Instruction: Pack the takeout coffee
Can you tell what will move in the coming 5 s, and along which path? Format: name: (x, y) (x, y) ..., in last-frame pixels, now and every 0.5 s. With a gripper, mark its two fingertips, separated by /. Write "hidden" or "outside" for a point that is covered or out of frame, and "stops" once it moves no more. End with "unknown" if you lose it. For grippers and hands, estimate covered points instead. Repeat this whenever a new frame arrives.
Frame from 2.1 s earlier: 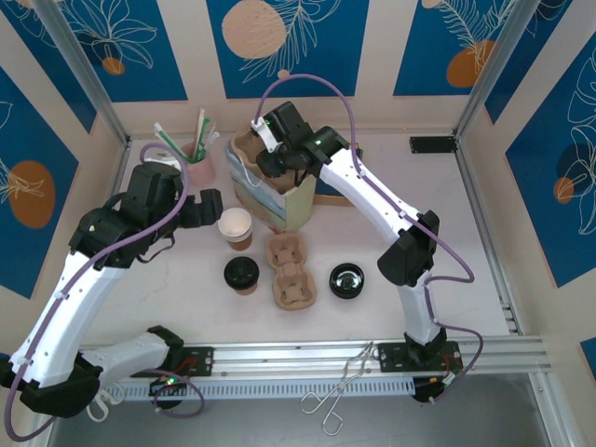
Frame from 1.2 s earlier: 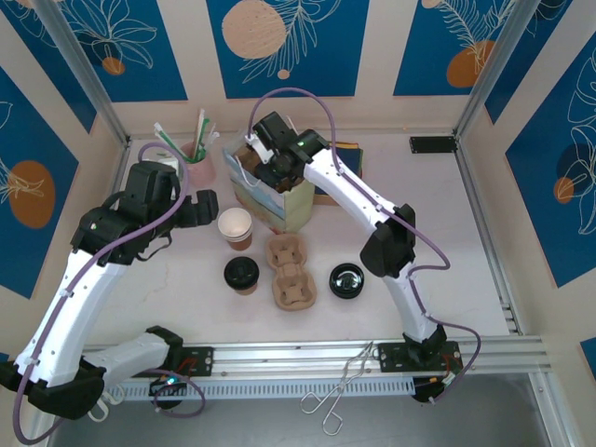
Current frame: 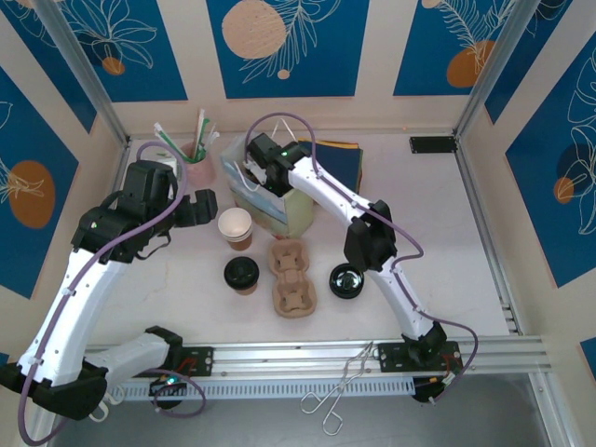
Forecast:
robot's left gripper: (167, 205)/(207, 200) (167, 207)/(207, 201) (166, 207)/(205, 201) (167, 207)/(206, 202) (168, 208)/(207, 203) (171, 207)/(210, 202) (175, 209)/(213, 203) (181, 208)/(218, 202) (192, 213)/(227, 205) (204, 222)/(234, 213) (231, 200)/(261, 193)
robot's right gripper: (268, 203)/(277, 196) (270, 208)/(278, 202) (270, 214)/(279, 206) (267, 212)/(280, 201) (261, 193)/(277, 181) (259, 184)/(279, 171) (258, 171)/(281, 156) (264, 161)/(298, 144) (301, 183)/(337, 173) (329, 206)/(363, 203) (331, 207)/(364, 205)

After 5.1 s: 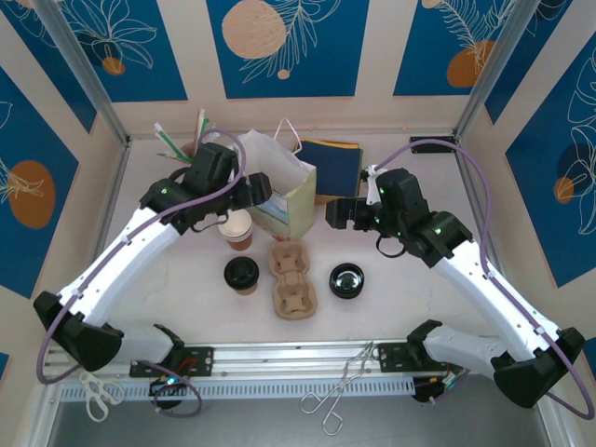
robot's left gripper: (234, 196)/(264, 188) (246, 177)/(273, 170) (251, 179)/(268, 176) (257, 175)/(266, 174) (249, 167)/(259, 166) (245, 173)/(265, 173) (224, 166)/(261, 161) (200, 176)/(239, 170) (192, 179)/(231, 173) (193, 180)/(232, 173) (193, 194)/(231, 188)
robot's right gripper: (332, 208)/(365, 205) (336, 205)/(369, 203) (335, 206)/(368, 204) (335, 206)/(368, 204) (332, 208)/(365, 206) (328, 209)/(361, 206) (304, 202)/(337, 193) (269, 173)/(305, 162) (267, 166)/(303, 156) (268, 167)/(304, 158) (281, 186)/(316, 176)

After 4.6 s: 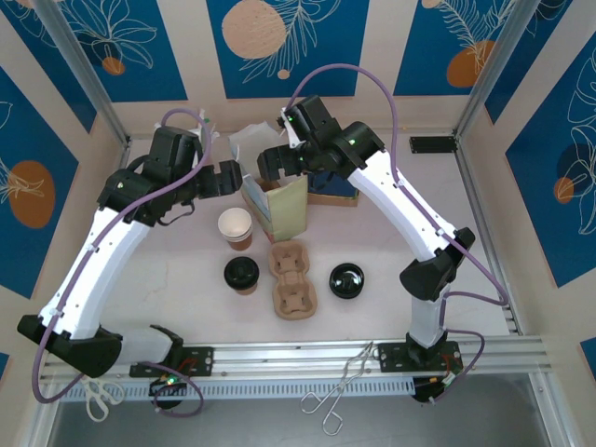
brown pulp cup carrier: (292, 279) (292, 279) (292, 279) (296, 279) (303, 279) (316, 275) (349, 256) (371, 244) stops
black plastic lid: (346, 280) (346, 280) (346, 280) (349, 280) (355, 278) (365, 275) (395, 264) (412, 260) (411, 260) (411, 260) hidden
robot's left gripper: (194, 181)/(232, 174) (193, 194)/(231, 188) (198, 204)/(234, 199) (195, 213)/(231, 206) (196, 213)/(231, 206) (196, 212)/(232, 206) (199, 212)/(234, 206) (200, 213)/(236, 207) (204, 215)/(238, 209) (199, 217)/(234, 212) (199, 220)/(234, 216)
robot's right gripper: (268, 168)/(304, 158) (288, 194)/(322, 184) (309, 253)/(327, 249) (299, 284)/(315, 280) (305, 290)/(318, 287) (336, 278)/(348, 278) (367, 264)/(379, 267) (383, 251)/(397, 257) (334, 209)/(354, 210) (293, 166)/(312, 164) (296, 167)/(300, 167)

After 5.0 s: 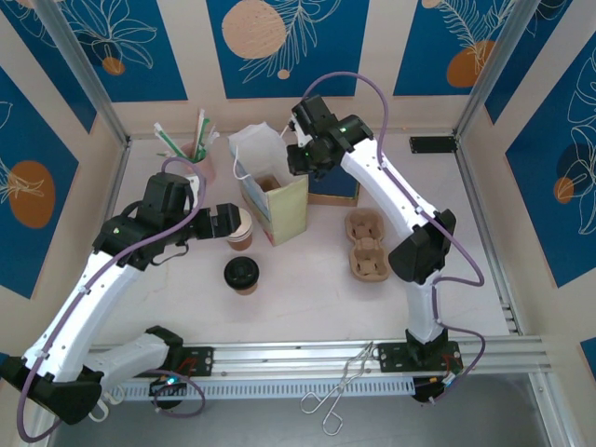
paper bag with handles: (269, 183) (287, 208) (305, 230) stops
brown pulp cup carrier: (273, 198) (290, 221) (304, 243) stops
robot's left gripper: (199, 220)/(234, 216) (205, 226)/(238, 221) (210, 229)/(244, 225) (207, 228)/(241, 225) (181, 243)/(218, 236) (174, 255)/(211, 247) (157, 265)/(195, 254) (147, 269)/(185, 257) stops
robot's right gripper: (296, 167)/(300, 166) (319, 191)/(320, 191) (337, 217)/(338, 217) (331, 218)/(348, 215) (283, 214)/(302, 205) (230, 215)/(247, 204) (225, 243)/(244, 232) (228, 265)/(250, 253) (228, 272)/(252, 259) (229, 276)/(255, 262) (229, 277)/(255, 262)

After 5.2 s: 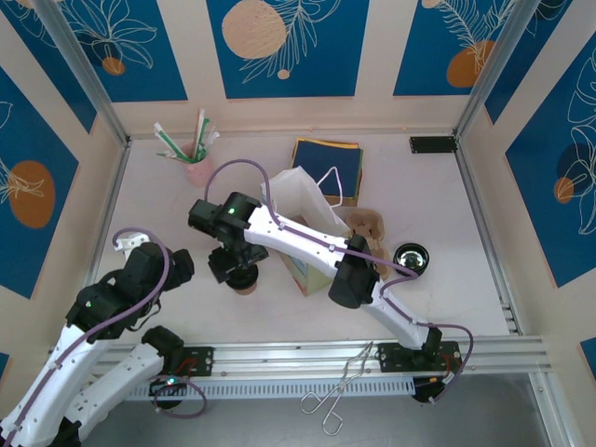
coffee cup with black lid: (242, 276) (242, 276) (242, 276) (242, 276) (243, 275) (243, 273) (244, 271) (245, 268) (261, 269) (275, 265) (288, 259)
robot's left gripper: (143, 271)/(182, 257) (143, 271)/(182, 257) (144, 271)/(182, 257) (144, 271)/(182, 257) (144, 271)/(182, 257) (144, 271)/(182, 257) (144, 271)/(182, 257) (148, 269)/(186, 256) (158, 267)/(195, 257) (163, 263)/(199, 253) (165, 258)/(202, 248)
robot's right gripper: (229, 276)/(255, 261) (230, 278)/(256, 262) (232, 278)/(258, 263) (231, 278)/(257, 263) (232, 278)/(257, 263) (234, 277)/(255, 264) (233, 274)/(255, 260) (235, 271)/(257, 256) (251, 274)/(274, 258) (267, 270)/(291, 255) (280, 264)/(306, 249)

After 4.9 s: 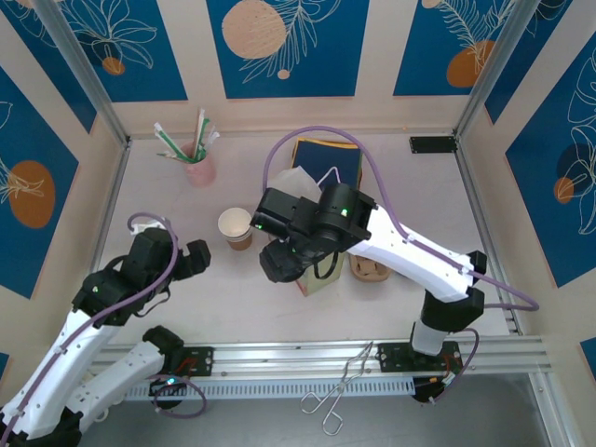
coffee cup with black lid: (284, 262) (299, 252) (312, 242) (326, 228) (333, 219) (337, 213) (326, 210) (312, 210) (311, 218) (305, 223) (310, 231)
robot's left gripper: (164, 259)/(201, 249) (165, 257)/(202, 246) (167, 256)/(204, 245) (171, 252)/(208, 241) (172, 250)/(209, 239) (177, 248)/(214, 238) (194, 243)/(228, 238) (200, 241)/(234, 240) (214, 239)/(246, 240) (216, 225)/(249, 225) (216, 222)/(249, 219)
robot's right gripper: (276, 266)/(301, 251) (293, 256)/(319, 243) (306, 245)/(332, 234) (324, 229)/(350, 220) (331, 222)/(358, 214) (338, 215)/(365, 208) (318, 212)/(344, 205) (305, 212)/(330, 205) (303, 220)/(327, 213) (298, 224)/(321, 218) (300, 231)/(323, 225)

